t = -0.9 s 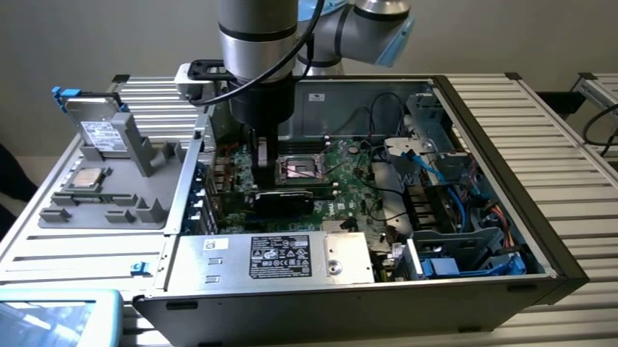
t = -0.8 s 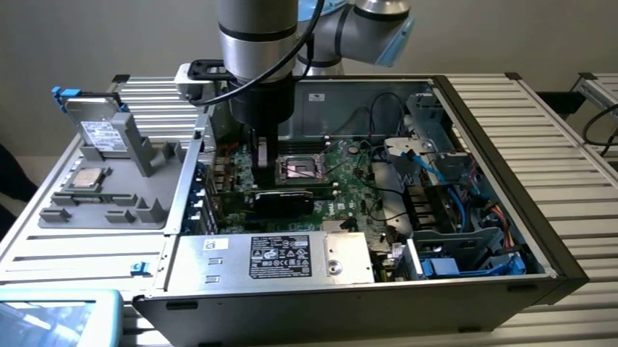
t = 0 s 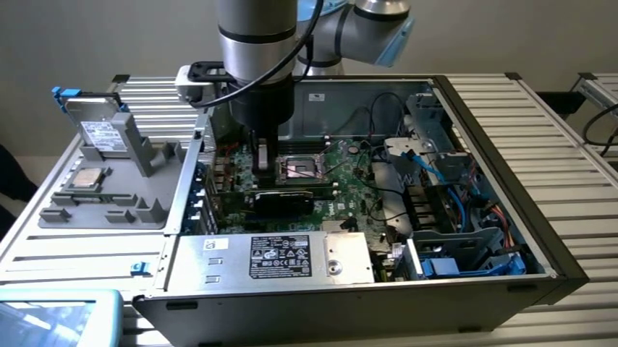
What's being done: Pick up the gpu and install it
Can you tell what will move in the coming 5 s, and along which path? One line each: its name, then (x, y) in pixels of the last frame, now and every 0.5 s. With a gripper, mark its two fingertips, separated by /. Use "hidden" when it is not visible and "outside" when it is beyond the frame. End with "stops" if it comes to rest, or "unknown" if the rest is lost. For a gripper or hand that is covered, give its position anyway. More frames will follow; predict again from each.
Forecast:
gripper: (268, 181)/(268, 182) (265, 182)/(265, 183) (265, 183)/(265, 184) (263, 185)/(263, 186) (263, 187)/(263, 188) (264, 190)/(264, 191) (264, 193)/(264, 194) (264, 190)/(264, 191) (270, 187)/(270, 188) (279, 186)/(279, 187) (278, 183)/(278, 184)

